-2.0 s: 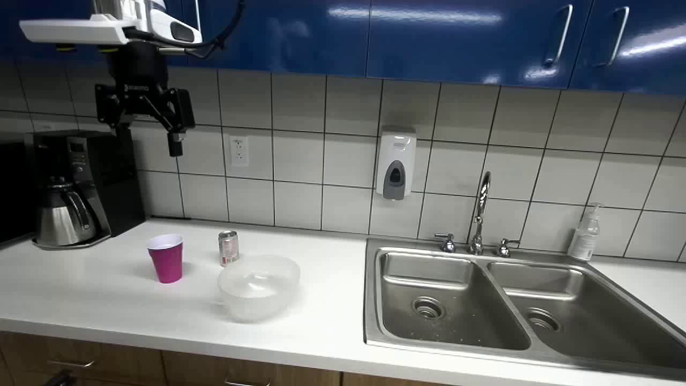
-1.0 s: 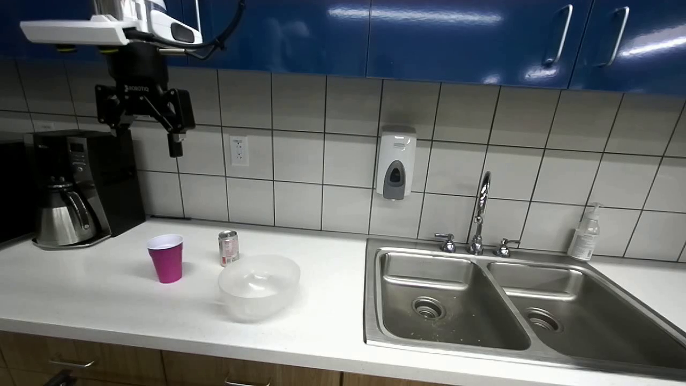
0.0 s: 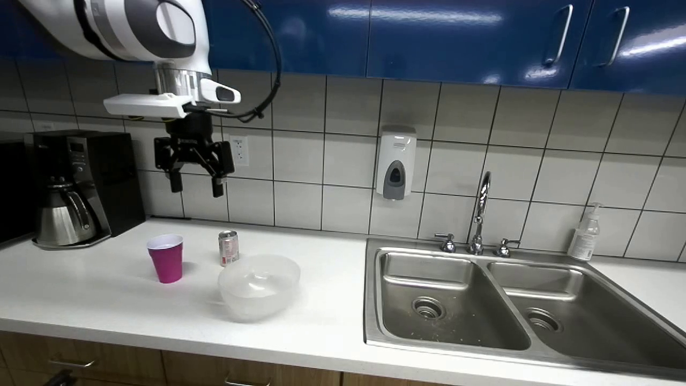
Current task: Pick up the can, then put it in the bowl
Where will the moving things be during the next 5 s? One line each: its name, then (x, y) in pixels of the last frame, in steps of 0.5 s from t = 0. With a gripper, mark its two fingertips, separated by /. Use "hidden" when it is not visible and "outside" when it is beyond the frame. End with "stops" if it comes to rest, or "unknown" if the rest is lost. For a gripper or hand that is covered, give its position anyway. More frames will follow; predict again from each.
gripper: (218, 195)/(178, 192) (249, 199)/(215, 196) (251, 216)/(218, 213) (248, 231)/(216, 229) (250, 227)/(220, 226) (245, 221)/(217, 220) (246, 224)/(219, 223) (245, 232)/(218, 231) (243, 232)/(215, 232) stops

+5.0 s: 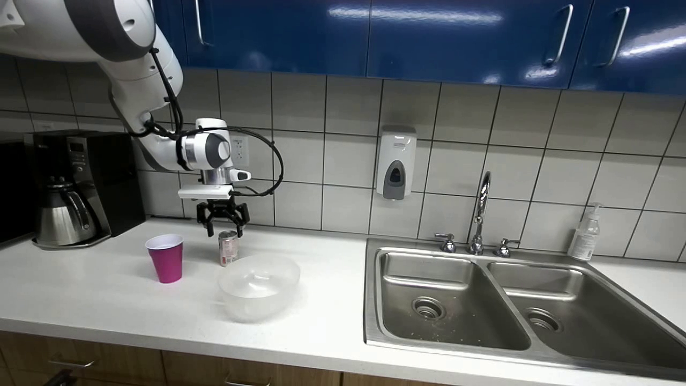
silver soda can: (228, 249) (228, 249) (228, 249) (228, 249) (228, 249) (225, 251) (222, 252) (219, 245) (219, 239) (224, 238) (230, 240)
gripper: (240, 236)/(212, 236) (240, 243)/(212, 244) (241, 245)/(213, 246) (240, 248)/(217, 249) (238, 249)/(220, 250) (236, 248)/(218, 248) (231, 255)/(212, 255) (229, 247)/(210, 247) (227, 240)/(208, 240) (232, 235)/(214, 234) (237, 242)/(221, 239)

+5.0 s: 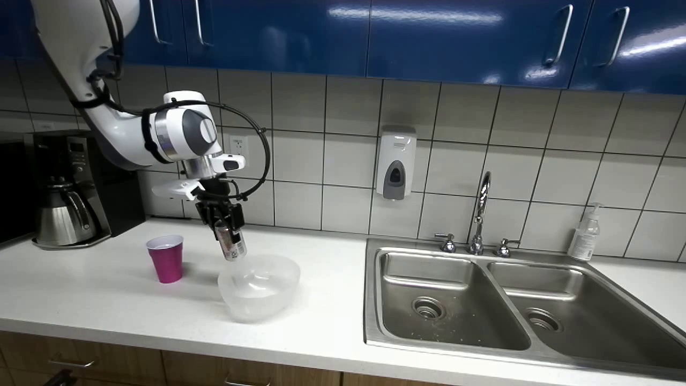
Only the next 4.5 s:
silver soda can: (230, 240) (244, 253) (254, 266) (258, 272) (258, 276) stops
gripper: (237, 242)/(221, 239) (250, 253)/(236, 250) (258, 268)/(246, 262) (264, 276)/(253, 269) (261, 279)/(250, 272) (261, 280)/(250, 272) (259, 286)/(249, 278) (261, 284)/(246, 273) (259, 274)/(243, 263) (251, 262)/(234, 250)

